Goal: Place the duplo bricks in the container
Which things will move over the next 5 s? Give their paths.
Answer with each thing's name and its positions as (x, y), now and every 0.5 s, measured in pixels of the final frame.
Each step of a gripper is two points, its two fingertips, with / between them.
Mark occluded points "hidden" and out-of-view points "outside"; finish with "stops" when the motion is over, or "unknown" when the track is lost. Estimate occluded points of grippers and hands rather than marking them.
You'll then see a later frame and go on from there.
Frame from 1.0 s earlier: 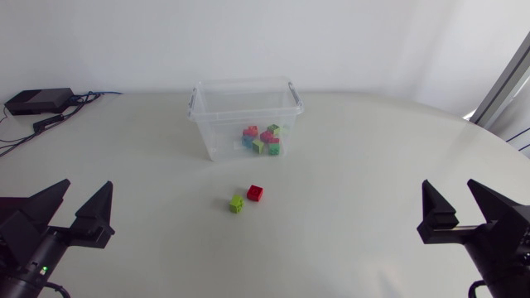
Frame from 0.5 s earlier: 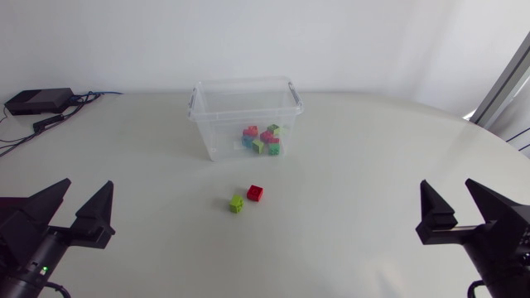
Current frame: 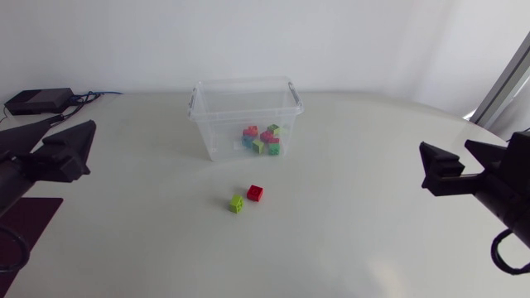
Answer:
lime green duplo brick: (236, 204) (236, 204) (236, 204) (226, 166) (212, 119) (206, 88) (225, 123) (236, 144) stops
red duplo brick: (255, 193) (255, 193) (255, 193) (255, 193) (254, 193) (253, 194) hidden hidden (261, 195) (265, 202) (268, 209)
robot's left gripper: (55, 129)/(103, 131) (153, 168)/(187, 175) (209, 187)/(236, 202) (228, 206)/(240, 214) (207, 136)/(215, 138) (208, 89)/(215, 90) (206, 97)/(227, 99) (164, 66)/(195, 68) (125, 81)/(162, 87) (92, 112)/(132, 121) (76, 119)/(118, 128)
robot's right gripper: (414, 151)/(461, 149) (364, 149)/(401, 148) (320, 185)/(349, 174) (295, 197)/(320, 181) (268, 207)/(288, 186) (251, 203)/(269, 181) (250, 205)/(265, 185) (253, 198)/(258, 191) (260, 196)/(266, 188) (268, 223)/(277, 207) (270, 221)/(276, 212)

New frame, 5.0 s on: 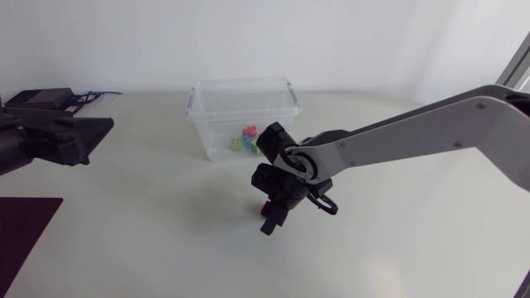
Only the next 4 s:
red duplo brick: (268, 209) (265, 164) (262, 119) (258, 74) (260, 101) (261, 128) stops
robot's left gripper: (76, 119)/(118, 128) (36, 129)/(85, 138) (35, 149)/(86, 155) (27, 154)/(80, 156) (26, 165)/(80, 166) (29, 163)/(82, 164) (30, 164)/(82, 164) (41, 167)/(91, 168) (54, 174)/(101, 176)
robot's right gripper: (270, 221)/(276, 212) (270, 174)/(277, 164) (264, 84)/(274, 77) (255, 85)/(264, 80) (266, 83)/(293, 69) (353, 64)/(395, 52) (408, 109)/(459, 100) (424, 144)/(481, 136) (422, 164)/(478, 158)

